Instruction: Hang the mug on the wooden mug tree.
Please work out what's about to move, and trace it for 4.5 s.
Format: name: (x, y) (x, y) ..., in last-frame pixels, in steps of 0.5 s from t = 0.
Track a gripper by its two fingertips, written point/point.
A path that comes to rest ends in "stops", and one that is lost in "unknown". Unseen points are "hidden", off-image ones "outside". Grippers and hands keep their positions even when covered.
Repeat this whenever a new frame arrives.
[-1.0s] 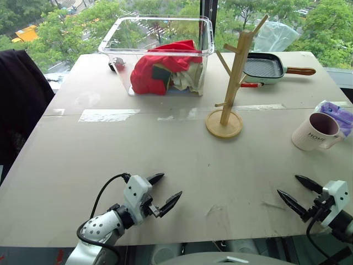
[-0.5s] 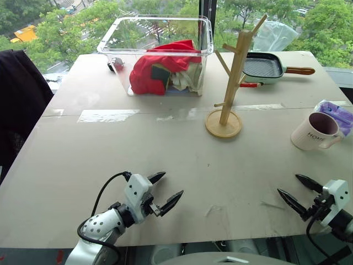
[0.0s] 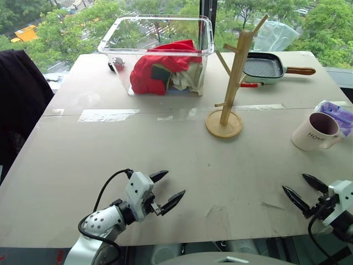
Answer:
pale pink mug: (316, 132) (315, 131) (315, 131) (313, 129) (305, 132) (285, 127) (266, 109) (252, 104) (246, 107) (251, 108)
left gripper: (168, 171)/(185, 190) (190, 152)/(206, 174) (212, 137)/(228, 162) (227, 127)/(242, 154) (224, 128)/(238, 155) (208, 129)/(224, 153) (191, 124)/(212, 143) (187, 118)/(210, 137) (181, 134)/(203, 152) (170, 157)/(189, 173)
right gripper: (282, 185)/(302, 174) (302, 165)/(326, 160) (314, 151)/(338, 150) (319, 141)/(338, 142) (315, 141)/(321, 138) (299, 124)/(301, 119) (278, 91)/(280, 86) (262, 89)/(264, 75) (259, 116)/(267, 92) (269, 149)/(283, 131)

